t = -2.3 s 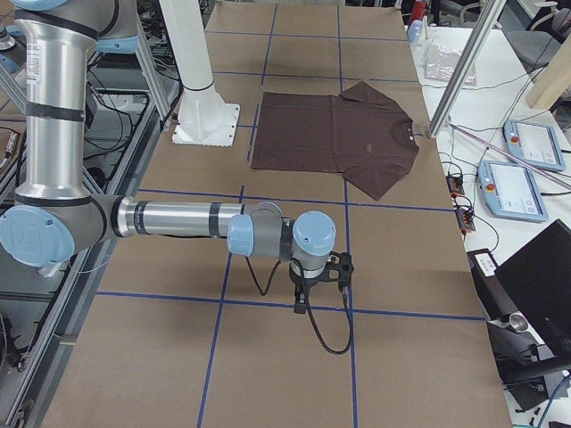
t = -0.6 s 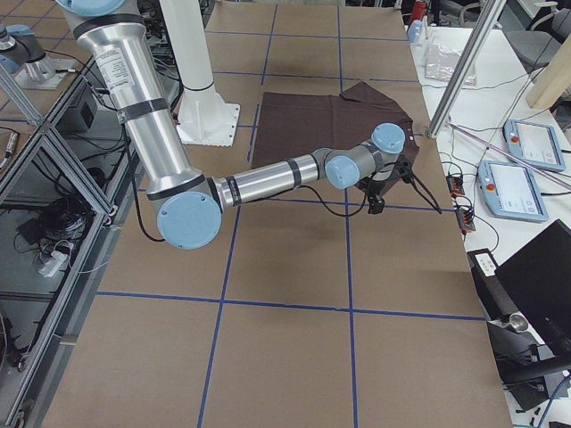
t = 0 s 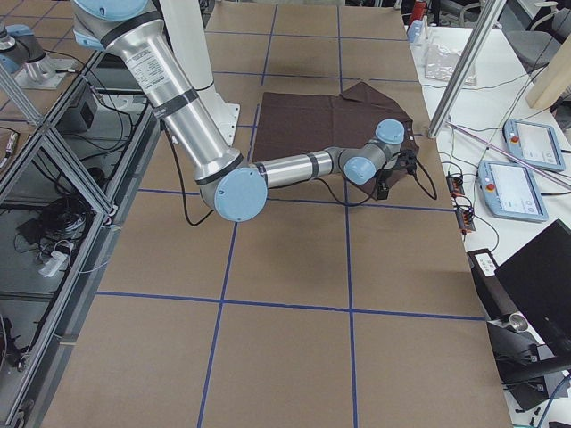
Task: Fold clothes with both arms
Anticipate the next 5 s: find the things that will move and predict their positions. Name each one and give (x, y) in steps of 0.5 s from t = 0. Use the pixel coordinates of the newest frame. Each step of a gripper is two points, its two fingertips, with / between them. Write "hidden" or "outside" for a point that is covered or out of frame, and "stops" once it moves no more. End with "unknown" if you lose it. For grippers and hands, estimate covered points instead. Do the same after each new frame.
robot's left gripper: outside/(340, 0) outside outside outside outside outside outside outside outside outside/(351, 2) (356, 27)/(357, 33)
robot's right gripper: (375, 178)/(379, 198) (377, 178)/(380, 196) (376, 184)/(378, 201) (375, 188)/(377, 203) (375, 192)/(376, 200) (377, 190)/(377, 191) (379, 167)/(379, 167) (371, 137)/(371, 137) (366, 132)/(367, 136) (365, 127)/(369, 141) (364, 130)/(364, 147)

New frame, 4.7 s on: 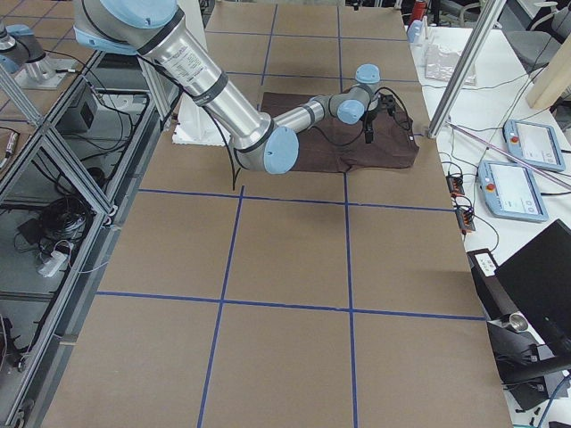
robot's left gripper: (357, 4)/(355, 11) (355, 39)/(357, 45) (358, 65)/(361, 73) (356, 75)/(359, 83) (358, 78)/(360, 86) (358, 78)/(361, 86) (360, 78)/(362, 86) (361, 79)/(363, 87) (362, 82)/(364, 86) (365, 85)/(365, 85) (373, 88)/(373, 88)
robot's right gripper: (365, 126)/(368, 142) (362, 134)/(362, 152) (359, 141)/(360, 161) stops

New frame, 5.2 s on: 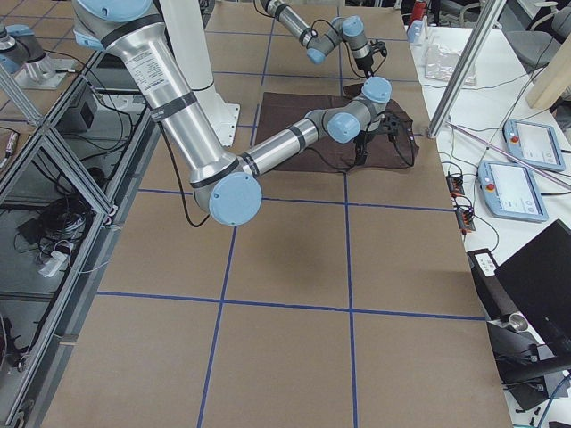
robot's left gripper: (375, 94)/(375, 94) (370, 106)/(370, 106) (368, 110)/(368, 110) (365, 111)/(367, 115) (357, 107)/(361, 115) (338, 83)/(339, 91) (327, 70)/(326, 78) stops
robot's right gripper: (356, 143)/(357, 164) (356, 143)/(357, 163) (356, 144)/(357, 164) (356, 144)/(357, 165) (350, 146)/(351, 166) (310, 145)/(307, 164) (270, 150)/(264, 167) (261, 156)/(254, 173) (258, 158)/(252, 174) (254, 161)/(251, 171) (252, 166)/(252, 166)

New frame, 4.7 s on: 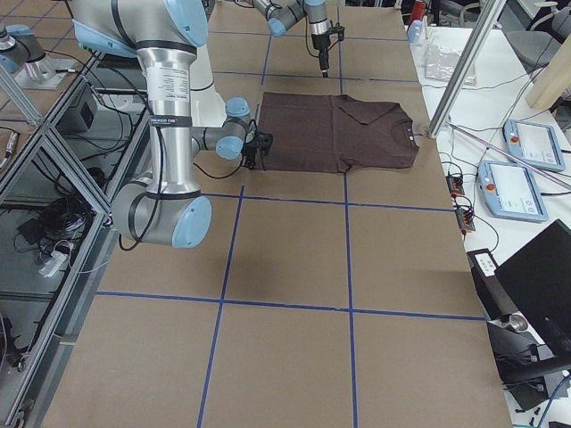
robot's left gripper: (327, 69)/(325, 78) (326, 70)/(325, 78) (307, 65)/(309, 72) (273, 78)/(278, 86) (266, 87)/(271, 95) (265, 87)/(270, 96) (265, 91)/(269, 99) (265, 92)/(269, 99) (266, 93)/(268, 98) (266, 95)/(267, 97) (266, 92)/(266, 93)
robot's right gripper: (253, 164)/(251, 169) (252, 164)/(252, 164) (253, 155)/(253, 156) (255, 151)/(255, 151) stops

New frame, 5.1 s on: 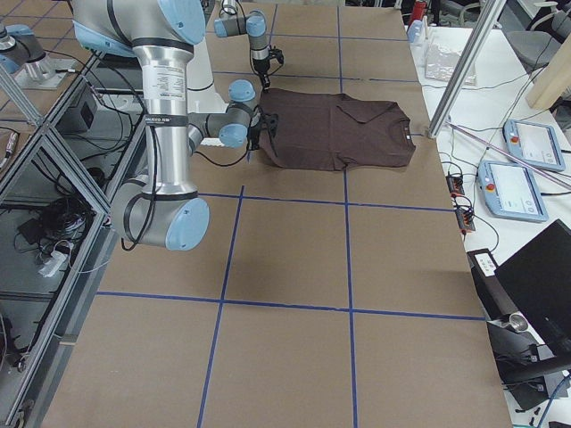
dark brown t-shirt: (333, 131) (326, 131) (319, 131) (315, 131) (327, 132) (335, 132) (340, 131) (342, 131) stops
robot's left gripper: (265, 91)/(265, 91) (248, 83)/(248, 83) (243, 78)/(243, 78) (278, 75)/(278, 75) (318, 78)/(318, 78) (343, 83)/(343, 83) (360, 87)/(360, 87) (362, 87)/(362, 87) (363, 88)/(363, 88) (361, 84)/(364, 91) (359, 82)/(362, 91)
robot's right gripper: (256, 146)/(256, 147) (232, 138)/(232, 138) (234, 134)/(234, 134) (285, 134)/(285, 134) (333, 148)/(333, 148) (357, 151)/(357, 152) (366, 155)/(366, 155) (375, 156)/(375, 156) (380, 153)/(380, 154) (379, 152)/(379, 157) (360, 145)/(358, 165)

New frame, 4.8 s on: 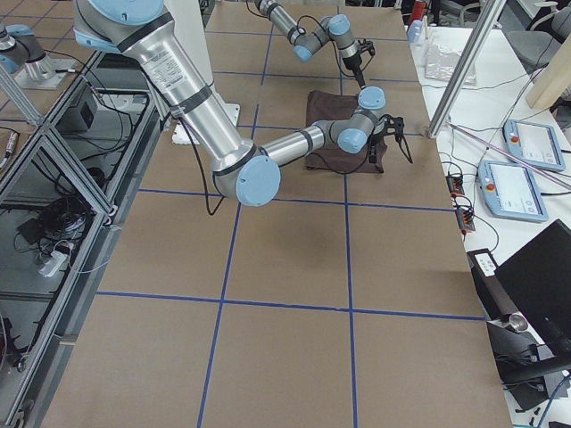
dark brown t-shirt: (345, 133) (345, 133) (345, 133) (345, 133) (333, 137) (299, 152) (277, 161) stops
robot's left gripper: (360, 82)/(364, 91) (358, 81)/(361, 90) (357, 80)/(360, 89) (357, 80)/(360, 88) (357, 80)/(360, 88) (357, 80)/(361, 88) (356, 79)/(358, 87) (321, 90)/(326, 97) (280, 106)/(289, 113) (276, 109)/(284, 116) (278, 112)/(281, 116)
robot's right gripper: (372, 145)/(371, 162) (338, 150)/(335, 169) (316, 154)/(314, 172) (310, 160)/(309, 167) (301, 165)/(301, 165) (247, 168)/(247, 169) (222, 160)/(222, 164) (259, 140)/(258, 158) (284, 134)/(282, 155) (289, 132)/(287, 154) (289, 131)/(288, 154)

